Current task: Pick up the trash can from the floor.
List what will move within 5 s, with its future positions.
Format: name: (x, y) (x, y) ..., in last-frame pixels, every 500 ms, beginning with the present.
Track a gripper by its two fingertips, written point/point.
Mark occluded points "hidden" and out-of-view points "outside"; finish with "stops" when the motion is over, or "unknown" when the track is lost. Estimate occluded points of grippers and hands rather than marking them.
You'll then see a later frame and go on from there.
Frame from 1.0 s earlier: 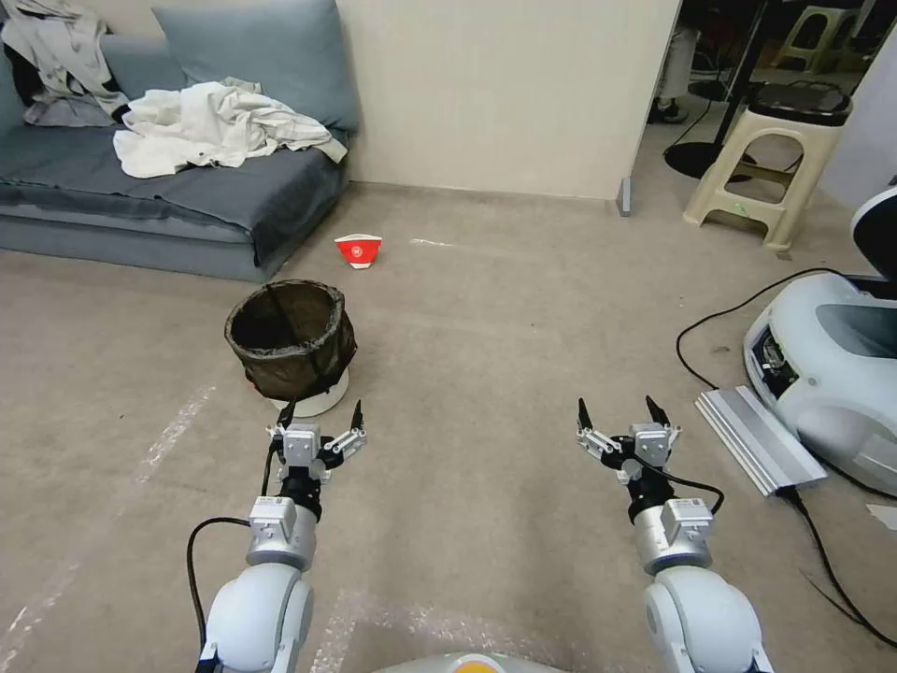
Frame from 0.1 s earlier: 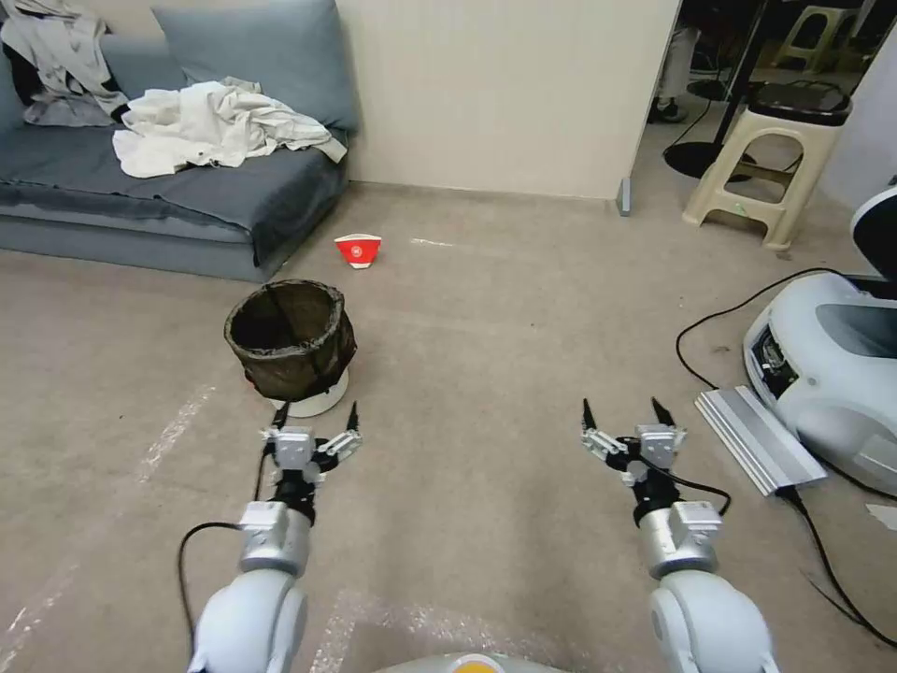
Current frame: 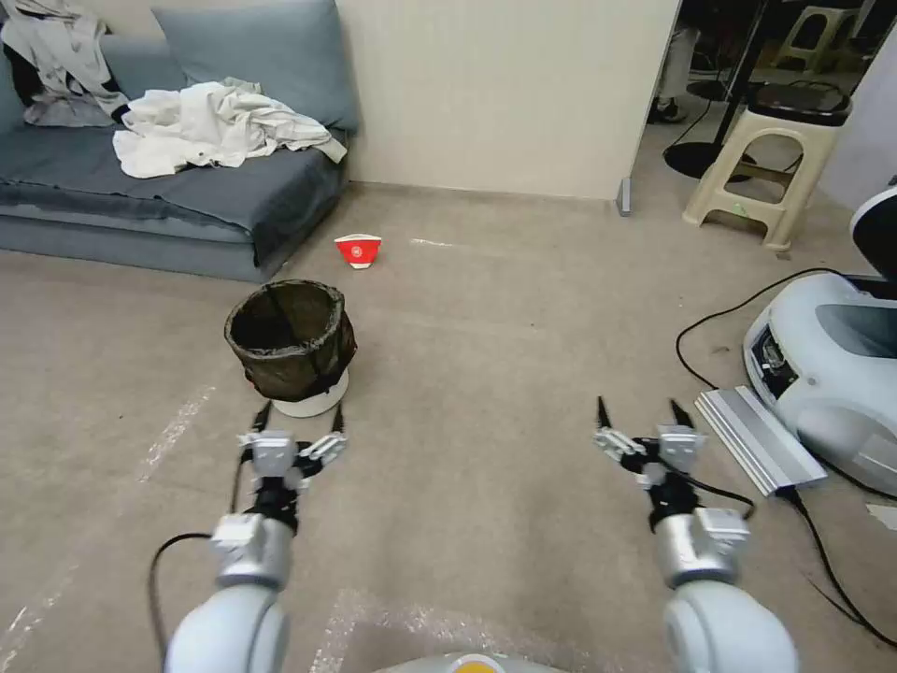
trash can with black liner: (293, 346) (293, 346) (297, 345) (321, 340) (368, 330) (393, 329) (390, 346) (386, 378) (381, 421) (377, 447) (377, 447)
robot's left gripper: (274, 399)/(343, 400) (239, 405)/(316, 403) (242, 404)/(318, 403) (243, 405)/(319, 405) (245, 405)/(321, 406) (249, 401)/(325, 405) (248, 400)/(324, 403) (245, 399)/(322, 401) (239, 396)/(316, 397) (240, 386)/(310, 384) (244, 389)/(308, 386)
robot's right gripper: (673, 394)/(601, 392) (703, 403)/(625, 397) (703, 403)/(625, 396) (705, 403)/(627, 396) (708, 403)/(630, 394) (700, 403)/(624, 396) stops

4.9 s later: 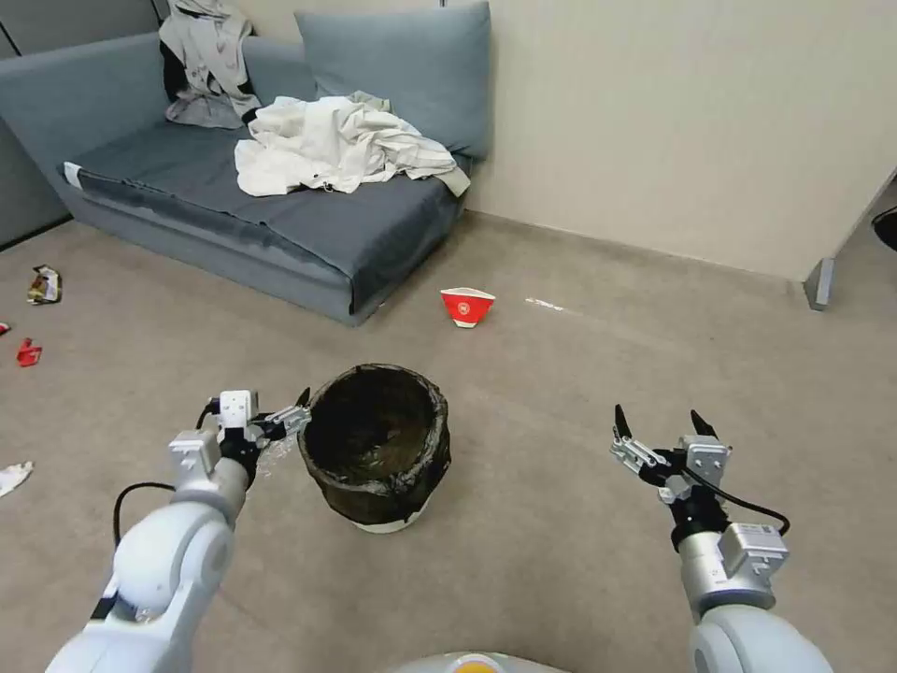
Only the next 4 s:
trash can with black liner: (377, 447) (377, 447) (377, 447) (377, 447) (384, 447) (396, 420) (404, 432) stops
robot's left gripper: (241, 388)/(306, 385) (277, 400)/(332, 398) (300, 416)/(351, 415) (314, 419)/(344, 418) (330, 417)/(333, 417) (338, 394)/(339, 394) stops

